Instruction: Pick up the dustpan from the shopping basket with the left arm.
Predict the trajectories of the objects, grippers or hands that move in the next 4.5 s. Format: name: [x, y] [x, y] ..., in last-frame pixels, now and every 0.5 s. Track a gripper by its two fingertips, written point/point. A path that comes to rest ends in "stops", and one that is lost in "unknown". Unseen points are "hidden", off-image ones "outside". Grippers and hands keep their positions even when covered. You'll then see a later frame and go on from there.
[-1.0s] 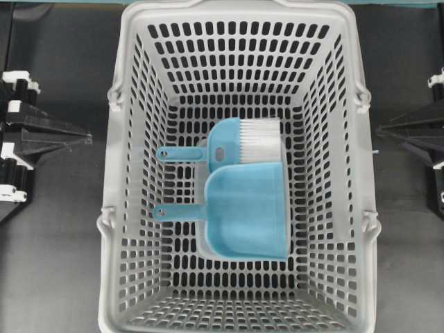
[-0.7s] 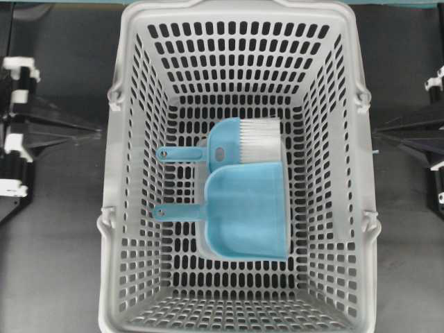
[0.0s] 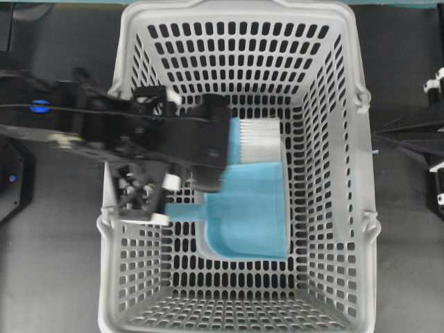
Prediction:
blue dustpan: [232, 212] [232, 212] [234, 212] [236, 212] [237, 199] [237, 182] [238, 181] [237, 182] [239, 183] [242, 187]
robot's left gripper: [185, 169]/[183, 181] [195, 170]/[191, 223] [193, 188]/[189, 238] [193, 203]/[191, 222] [201, 186]/[200, 208] [190, 171]/[189, 195] [194, 172]/[192, 195] [193, 172]/[191, 195] [198, 171]/[197, 194] [195, 177]/[194, 200]
robot's right gripper: [389, 141]/[388, 131] [389, 144]/[388, 134] [389, 145]/[388, 135] [388, 147]/[387, 137] [387, 148]/[387, 138] [392, 147]/[391, 137] [400, 146]/[400, 136] [401, 148]/[400, 138] [403, 154]/[402, 145] [413, 160]/[411, 150]

